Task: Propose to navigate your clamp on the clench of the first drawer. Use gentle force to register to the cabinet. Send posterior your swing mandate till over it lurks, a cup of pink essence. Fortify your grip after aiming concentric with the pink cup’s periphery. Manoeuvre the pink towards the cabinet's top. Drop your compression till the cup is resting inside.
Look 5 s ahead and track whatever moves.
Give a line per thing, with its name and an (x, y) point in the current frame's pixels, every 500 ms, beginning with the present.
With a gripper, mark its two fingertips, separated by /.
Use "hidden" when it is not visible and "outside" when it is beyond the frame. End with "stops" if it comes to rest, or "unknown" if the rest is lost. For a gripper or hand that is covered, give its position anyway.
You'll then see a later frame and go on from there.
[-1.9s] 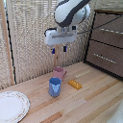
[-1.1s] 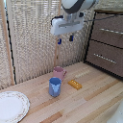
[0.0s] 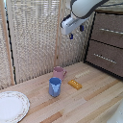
gripper: (81, 31)/(72, 38) (85, 30)/(77, 38) (90, 28)/(83, 38) (96, 25)/(89, 36) (104, 24)/(98, 35) (111, 24)/(105, 36) (117, 26)/(112, 38) (118, 28)/(112, 39) (112, 30)/(108, 38) (112, 31)/(111, 33) (106, 33)/(105, 35)

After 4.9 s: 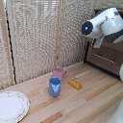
brown fabric drawer with metal handle: (108, 30) (106, 32) (105, 33) stops
gripper: (107, 33)/(106, 34) (100, 35)/(99, 36) (98, 36)/(97, 37) (94, 32)/(92, 40) (92, 33)/(88, 44) (92, 38)/(86, 48) (91, 44)/(84, 53) (90, 50)/(81, 57) (88, 55)/(78, 59) (84, 58)/(73, 61) (79, 60)/(69, 62)

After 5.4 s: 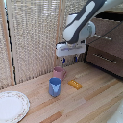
pink mug: (59, 74) (59, 74) (59, 74) (59, 74) (59, 74) (59, 74) (59, 74) (59, 74) (59, 72) (59, 66) (62, 56)
gripper: (76, 60)/(66, 62) (72, 59)/(63, 61) (69, 60)/(60, 63) (70, 62)/(62, 66) (67, 63)/(60, 67) (65, 68)/(58, 72) (65, 71)/(58, 75) (63, 72)/(60, 74) (62, 73)/(62, 73) (64, 66)/(64, 66) (67, 55)/(67, 55)

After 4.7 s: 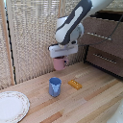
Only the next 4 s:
pink mug: (60, 63) (63, 51) (68, 38) (71, 26) (75, 13) (86, 2) (100, 0) (108, 0) (108, 8)
gripper: (65, 62)/(65, 62) (69, 50)/(68, 50) (74, 39)/(73, 39) (77, 27)/(77, 27) (81, 14)/(80, 14) (91, 1)/(91, 1) outside outside (115, 10)/(114, 10)

